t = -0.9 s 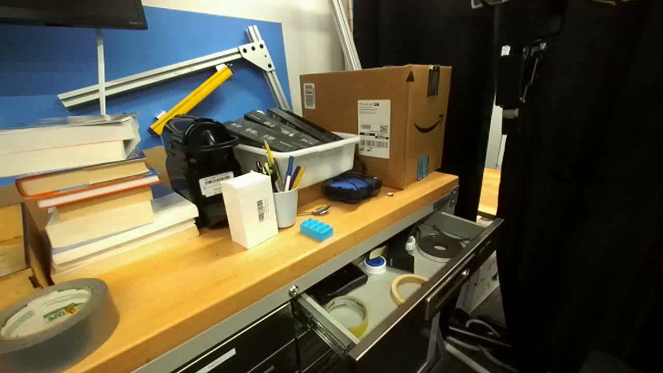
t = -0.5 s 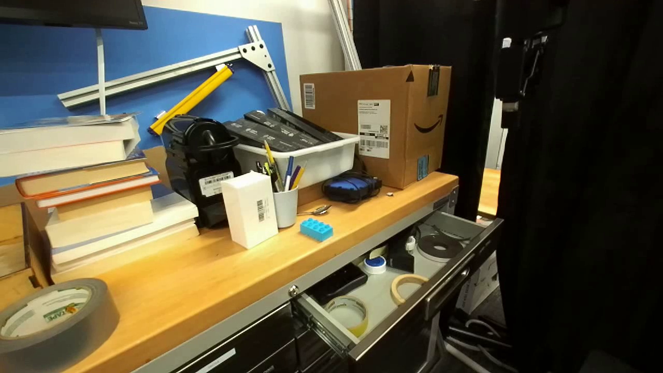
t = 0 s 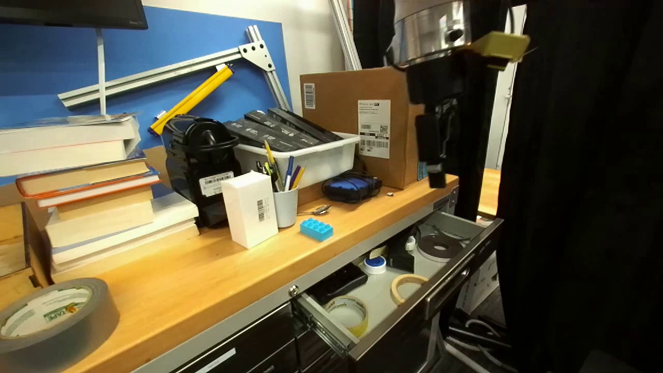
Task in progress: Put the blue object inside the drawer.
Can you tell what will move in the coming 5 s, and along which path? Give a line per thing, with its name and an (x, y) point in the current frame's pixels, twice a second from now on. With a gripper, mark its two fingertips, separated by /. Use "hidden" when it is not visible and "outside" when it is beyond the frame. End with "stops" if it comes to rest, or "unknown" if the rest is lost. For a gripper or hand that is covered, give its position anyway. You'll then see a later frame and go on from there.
blue toy brick: (316, 229) (316, 229) (316, 229) (323, 228) (357, 225) (398, 233) (415, 258) (411, 285) (409, 284) (401, 280) hidden
black metal drawer with grey interior: (399, 278) (399, 278) (399, 278) (399, 278) (399, 278) (399, 278) (399, 278) (399, 278) (396, 277) (385, 272) (367, 263)
gripper: (450, 167)/(440, 186) (371, 201)/(352, 224) (344, 211)/(322, 233) (334, 222)/(312, 241) (343, 225)/(333, 233) (423, 226)/(417, 234) (426, 250)/(415, 263) (470, 241)/(463, 260) (492, 275)/(478, 295) (462, 271)/(437, 288) (425, 246)/(397, 261)

